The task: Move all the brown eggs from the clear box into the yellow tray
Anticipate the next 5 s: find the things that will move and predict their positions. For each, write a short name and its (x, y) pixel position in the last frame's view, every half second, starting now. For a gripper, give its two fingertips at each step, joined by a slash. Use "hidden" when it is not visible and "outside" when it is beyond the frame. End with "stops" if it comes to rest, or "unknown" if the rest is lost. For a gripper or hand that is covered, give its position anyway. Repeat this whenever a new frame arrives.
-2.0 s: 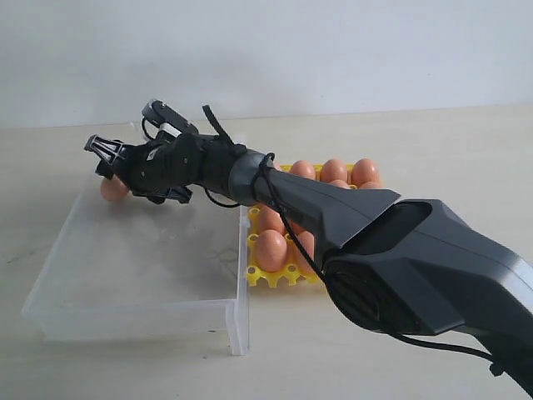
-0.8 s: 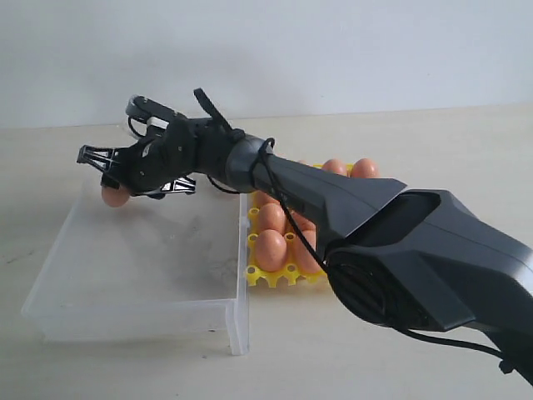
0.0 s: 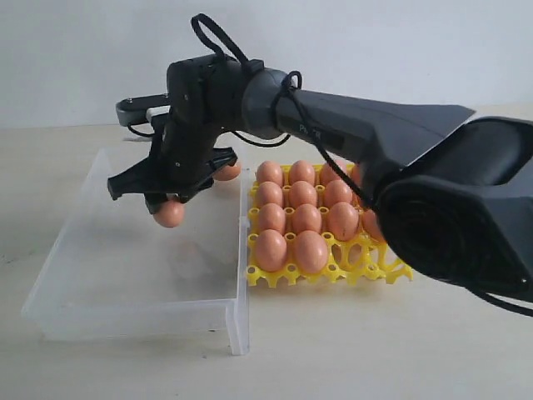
brown egg: (169, 212) hidden (356, 212) (354, 234) (352, 240) (350, 246) stops
robot's right gripper: (149, 206)/(180, 196) (166, 184)/(195, 167) (312, 196)/(344, 179) (340, 244)/(372, 230) (338, 248)/(369, 235) (335, 255)/(373, 241) (346, 247)/(389, 233) (263, 155)/(304, 142) (204, 174)/(219, 142) (207, 177)/(214, 145) (212, 173)/(227, 142)

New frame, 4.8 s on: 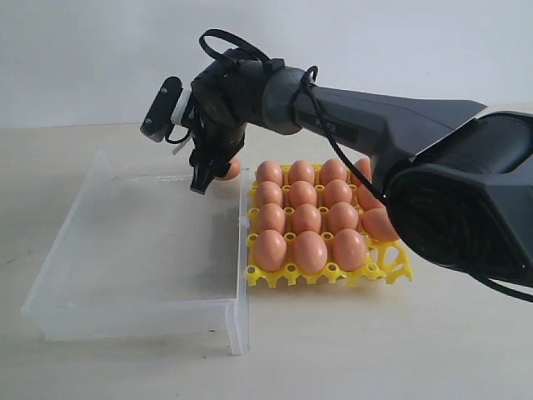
brown egg: (223, 168) (223, 168) hidden hidden hidden (223, 168) (223, 168) (223, 168) (221, 168) (218, 169) (210, 174)
robot's right gripper: (212, 170)/(225, 139) (208, 185)/(228, 158) (204, 191)/(229, 155) (213, 193)/(234, 156) (219, 187)/(231, 146) (209, 182)/(221, 141) (159, 179)/(191, 150) (169, 164)/(215, 157) (191, 147)/(235, 148) (188, 157)/(231, 154) (193, 170)/(234, 157)

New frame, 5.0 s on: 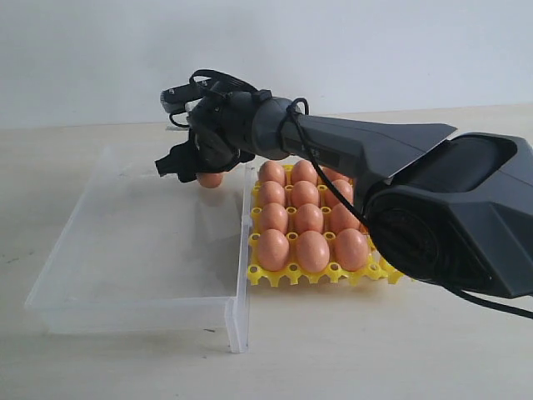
brown egg: (210, 174) hidden hidden hidden hidden hidden hidden hidden hidden hidden (352, 184)
robot's right gripper: (193, 170)/(234, 157) (197, 182)/(227, 168) (215, 194)/(216, 194) (174, 185)/(202, 153) (180, 201)/(194, 159) (185, 186)/(200, 146) (189, 184)/(204, 145) (188, 184)/(199, 156) (161, 194)/(180, 168) (165, 165)/(196, 135) (340, 202)/(378, 188)

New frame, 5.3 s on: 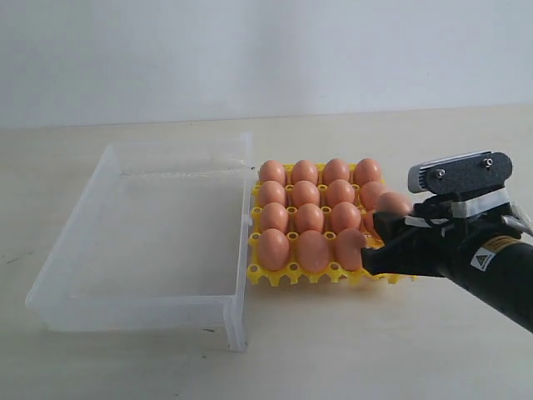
brown egg: (394, 211) (396, 227) (393, 234) (391, 242) (387, 247) stops
robot's right gripper: (373, 221)/(413, 211) (380, 240)/(419, 232) (375, 249)/(414, 241) (373, 248)/(411, 240) (365, 248)/(408, 238) (365, 238)/(411, 227) (386, 163)/(440, 146) (466, 138)/(522, 124) (487, 156)/outside outside outside

